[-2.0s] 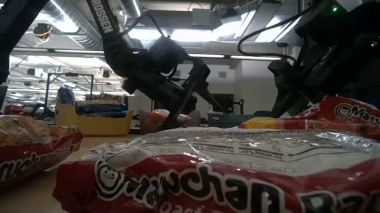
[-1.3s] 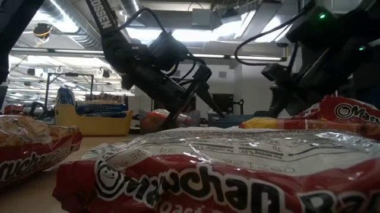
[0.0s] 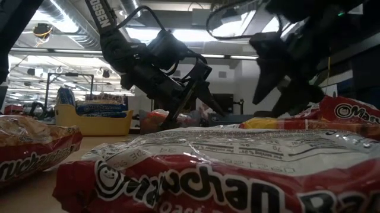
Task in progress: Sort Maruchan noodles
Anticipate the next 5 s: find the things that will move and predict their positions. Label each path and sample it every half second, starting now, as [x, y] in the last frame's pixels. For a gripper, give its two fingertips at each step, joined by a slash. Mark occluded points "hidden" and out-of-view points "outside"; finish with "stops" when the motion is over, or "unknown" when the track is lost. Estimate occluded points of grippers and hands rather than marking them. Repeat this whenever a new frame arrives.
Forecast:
orange noodle packet: [233, 133] [233, 133] [215, 129] [210, 122] [209, 122] [210, 119] [214, 106] [210, 70] [192, 62] [178, 77] [171, 88]
robot's left gripper: [202, 150]/[220, 127] [202, 150]/[220, 127] [202, 150]/[220, 126] [207, 145]/[224, 120] [211, 139]/[222, 122] [212, 135]/[222, 121] [218, 115]/[225, 100] [207, 68]/[210, 55] [188, 56]/[190, 44] [169, 69]/[172, 60] [165, 91]/[167, 84]
robot's right gripper: [256, 104]/[271, 118] [286, 129]/[300, 136] [256, 137]/[271, 144] [245, 131]/[259, 138] [246, 131]/[260, 139] [247, 103]/[259, 115] [274, 81]/[285, 91] stops

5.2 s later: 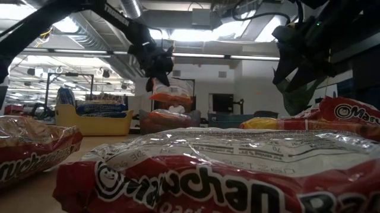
orange noodle packet: [171, 92] [168, 101] [167, 104] [166, 106] [167, 107] stops
red noodle packet: [341, 114] [341, 114] [341, 114] [341, 114] [341, 114] [341, 114] [341, 114] [341, 114] [341, 114] [341, 114] [256, 114]
yellow noodle packet: [309, 128] [309, 128] [309, 128] [309, 128] [309, 128] [309, 128] [309, 128] [309, 128] [309, 128] [309, 128] [265, 129]
robot's left gripper: [168, 92]/[169, 85] [166, 101]/[167, 94] [164, 106]/[165, 101] [160, 109]/[161, 103] [163, 103]/[164, 98] [160, 105]/[161, 102] [158, 78]/[159, 72] [178, 24]/[172, 5] [184, 17]/outside [182, 28]/[177, 11] [182, 31]/[176, 14]
robot's right gripper: [274, 84]/[286, 92] [271, 90]/[284, 98] [271, 90]/[283, 97] [271, 90]/[283, 98] [272, 90]/[284, 98] [271, 94]/[284, 102] [260, 87]/[268, 95] [348, 100]/[342, 106] outside outside [307, 132]/[313, 129]

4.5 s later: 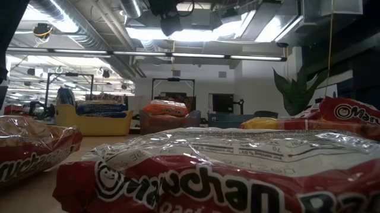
orange noodle packet: hidden hidden hidden hidden hidden hidden hidden hidden [217, 86] [207, 80] [194, 72]
red noodle packet: [341, 114] [256, 114] [216, 114] [213, 114] [208, 114] stops
yellow noodle packet: [309, 128] [265, 129] [245, 129] [243, 129] stops
robot's left gripper: [182, 28]/[177, 11] [182, 31]/[176, 14] [186, 38]/[182, 13] [202, 79]/[205, 53] [189, 123]/[201, 104] [188, 137]/[201, 119] [200, 135]/[212, 116] [207, 127]/[211, 120] [212, 80]/[212, 80] [197, 63]/[197, 63] [195, 52]/[195, 52]
robot's right gripper: outside [307, 132]/[313, 129] [275, 110]/[291, 114] [283, 131]/[299, 136] [258, 128]/[275, 138] [238, 128]/[254, 140] [235, 128]/[249, 140] [239, 131]/[254, 143] [240, 99]/[253, 114] [236, 75]/[247, 90] [235, 81]/[246, 94]

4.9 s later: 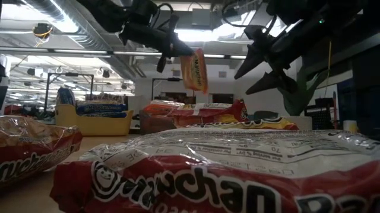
orange noodle packet: [194, 71] [192, 76] [190, 81] [188, 87] [187, 96] [187, 100] [187, 102] [190, 104] [191, 106] stops
robot's left gripper: [195, 52]/[195, 52] [189, 68]/[189, 68] [183, 70]/[183, 70] [184, 69]/[184, 69] [184, 78]/[184, 78] [183, 85]/[183, 85] [183, 90]/[184, 89] [183, 88]/[184, 81] [180, 52]/[179, 43] [167, 4]/outside outside
robot's right gripper: [235, 79]/[246, 93] [236, 86]/[247, 97] [229, 86]/[239, 97] [211, 78]/[221, 87] [213, 78]/[223, 86] [212, 78]/[222, 86] [211, 78]/[221, 86] [210, 78]/[220, 86] [187, 74]/[196, 81] [194, 83]/[202, 89] [192, 78]/[198, 84]

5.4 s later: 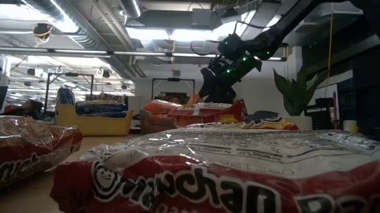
red noodle packet: [208, 114] [208, 114] [208, 114] [208, 114] [208, 115] [203, 116] [190, 118] [178, 119] [177, 120] [183, 118] [184, 118]
robot's left gripper: outside outside outside [160, 25]/[157, 10] [160, 79]/[161, 65] [164, 113]/[167, 101] [175, 119]/[178, 107] [169, 128]/[174, 115] [162, 143]/[172, 128] [176, 128]/[183, 113] [164, 138]/[174, 123]
robot's right gripper: [196, 98]/[204, 102] [195, 85]/[203, 90] [225, 68]/[228, 77] [254, 104]/[247, 103] [267, 109]/[248, 102] [253, 139]/[237, 127] [228, 136]/[217, 124] [220, 136]/[212, 122] [214, 133]/[208, 120] [218, 137]/[211, 124] [217, 136]/[211, 123]

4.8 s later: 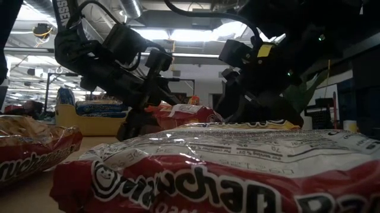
red noodle packet: [186, 117] [180, 120] [181, 120] [181, 120] [181, 118] [185, 111] [197, 97] [221, 73] [234, 66] [228, 64] [223, 63]
yellow noodle packet: [239, 131] [240, 131] [242, 131] [245, 131] stops
robot's left gripper: [178, 126]/[185, 110] [171, 132]/[180, 117] [167, 135]/[176, 118] [149, 145]/[166, 117] [157, 148]/[176, 121] [173, 130]/[185, 110] [193, 103]/[197, 92] [215, 74]/[216, 64] [228, 65]/[230, 56] [220, 61]/[221, 53] [212, 61]/[215, 57]
robot's right gripper: [218, 137]/[211, 124] [218, 137]/[211, 124] [218, 137]/[211, 124] [218, 137]/[211, 124] [215, 134]/[208, 121] [210, 131]/[203, 117] [222, 110]/[218, 100] [239, 69]/[242, 69] [250, 69]/[252, 67] [271, 73]/[269, 72] [284, 76]/[285, 76]

